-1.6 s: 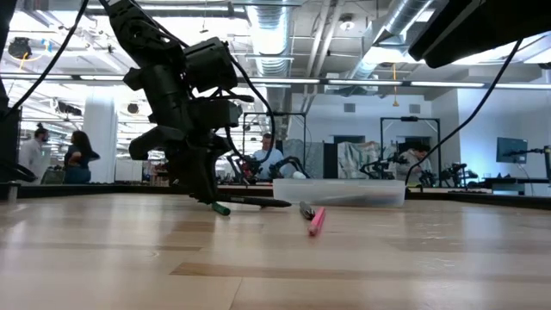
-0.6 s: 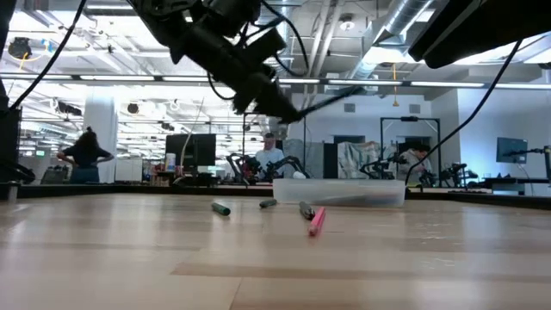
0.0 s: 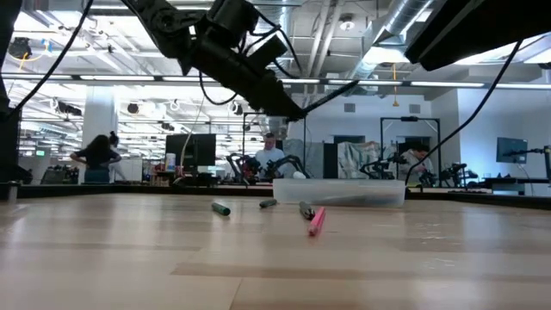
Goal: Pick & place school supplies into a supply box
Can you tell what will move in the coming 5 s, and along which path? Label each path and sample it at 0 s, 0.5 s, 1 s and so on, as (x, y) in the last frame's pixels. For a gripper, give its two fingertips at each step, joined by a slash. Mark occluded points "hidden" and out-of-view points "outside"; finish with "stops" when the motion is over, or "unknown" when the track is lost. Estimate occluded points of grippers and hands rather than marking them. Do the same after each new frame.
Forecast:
black pen: (319, 102) (321, 139) (322, 177) (327, 199) stops
pink pencil: (318, 220) (318, 220) (318, 220) (318, 220) (318, 220) (318, 220) (318, 220) (318, 220) (318, 220) (319, 220) (331, 221)
black pen with silver tip: (307, 210) (307, 210) (307, 210) (307, 210) (307, 210) (307, 210) (307, 210) (307, 210) (307, 210) (298, 210) (287, 210)
robot's left gripper: (305, 114)/(305, 115) (315, 156)/(315, 157) (307, 178)/(307, 180) (303, 178)/(303, 181) (274, 130)/(272, 130) (193, 157)/(187, 157) (175, 153)/(170, 153) (167, 151)/(162, 151) stops
robot's right gripper: (418, 67)/(407, 62) (415, 77)/(404, 72) (417, 79)/(406, 74) (416, 79)/(406, 74) (391, 99)/(385, 93) (327, 171)/(323, 160) (309, 186)/(307, 178) (318, 196)/(315, 188) (311, 196)/(310, 189) (318, 211)/(316, 203) (350, 217)/(347, 209)

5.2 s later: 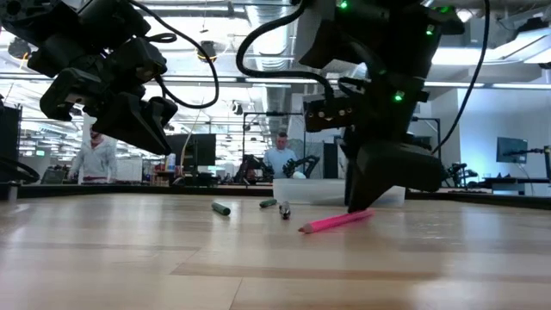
pink pencil: (337, 221) (340, 222) (344, 222) (348, 222) (348, 222) (349, 221) (350, 220) (362, 219) (364, 219) (377, 219) (379, 219)
robot's right gripper: (361, 218)/(357, 209) (373, 219)/(368, 210) (351, 191)/(344, 182) (367, 207)/(354, 202) (367, 210)/(354, 206) (363, 222)/(351, 218) (366, 227)/(361, 224) (362, 225)/(361, 224) (364, 226)/(363, 225) (388, 231)/(386, 231) (390, 231)/(389, 231)

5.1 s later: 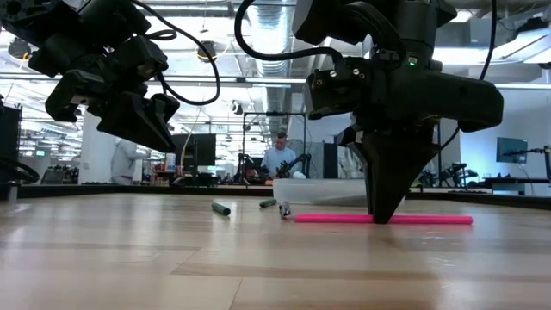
pink pencil: (379, 219) (382, 199) (378, 179) (353, 162) (351, 164) (349, 182) (349, 198) stops
robot's left gripper: (174, 148)/(169, 148) (174, 148)/(169, 148) (174, 148)/(169, 148) (174, 148)/(169, 148) (174, 148)/(169, 148) (174, 148)/(169, 149) (174, 148)/(169, 149) (187, 149)/(181, 150) (229, 162)/(223, 165) (247, 190)/(240, 192) (232, 198)/(224, 200)
robot's right gripper: (390, 231)/(389, 231) (393, 212)/(393, 212) (379, 174)/(379, 174) (348, 162)/(348, 162) (347, 166)/(347, 166) (342, 168)/(344, 165) (318, 144)/(318, 141) (339, 87)/(338, 86) (397, 39)/(392, 41) (450, 4)/(439, 7) outside/(445, 3)

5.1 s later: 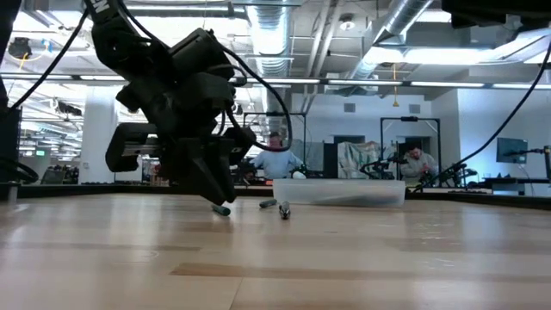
green crayon: (220, 208) (216, 208) (213, 208) (212, 208) (203, 207) (194, 207) (184, 206) stops
robot's left gripper: (231, 200)/(223, 202) (221, 208)/(213, 210) (214, 217)/(211, 218) (204, 216)/(201, 217) (191, 220)/(188, 221) (177, 223)/(174, 224) (170, 220)/(167, 220) (176, 219)/(172, 219) stops

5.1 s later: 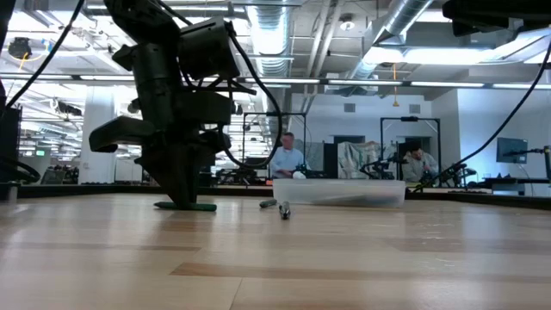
green crayon: (185, 206) (187, 207) (207, 196) (251, 168) (311, 134) (315, 168) (321, 188) (323, 196) stops
robot's left gripper: (180, 218)/(176, 219) (188, 216)/(184, 217) (202, 206)/(202, 206) (259, 169)/(259, 169) (318, 122)/(318, 123) (319, 165)/(319, 165) (318, 166)/(318, 169) (316, 147)/(316, 151) (253, 150)/(248, 152) (212, 171)/(208, 175) (195, 151)/(191, 155)
robot's right gripper: (458, 4)/(446, 9) (458, 4)/(446, 9) (458, 4)/(446, 9) (451, 10)/(440, 15) (440, 22)/(430, 25) (441, 27)/(431, 30) (441, 28)/(431, 31) (411, 52)/(405, 54) (358, 91)/(356, 92) (284, 107)/(287, 111) (281, 174)/(288, 175)

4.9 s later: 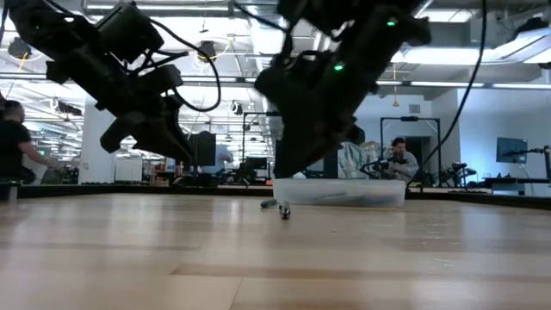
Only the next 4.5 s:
black pen with silver tip: (285, 210) (285, 210) (284, 210) (279, 210) (275, 210) (291, 211) (297, 210) (315, 212) (327, 213) (330, 213)
dark grey-green crayon: (269, 203) (269, 203) (269, 203) (269, 203) (269, 203) (269, 203) (260, 203) stops
robot's right gripper: (278, 171)/(284, 172) (285, 180)/(292, 180) (289, 183)/(296, 183) (282, 201)/(300, 199) (264, 196)/(287, 196) (284, 212)/(301, 210) (296, 220)/(298, 219) (331, 232)/(333, 231) (336, 229)/(337, 228) (344, 231)/(343, 230)

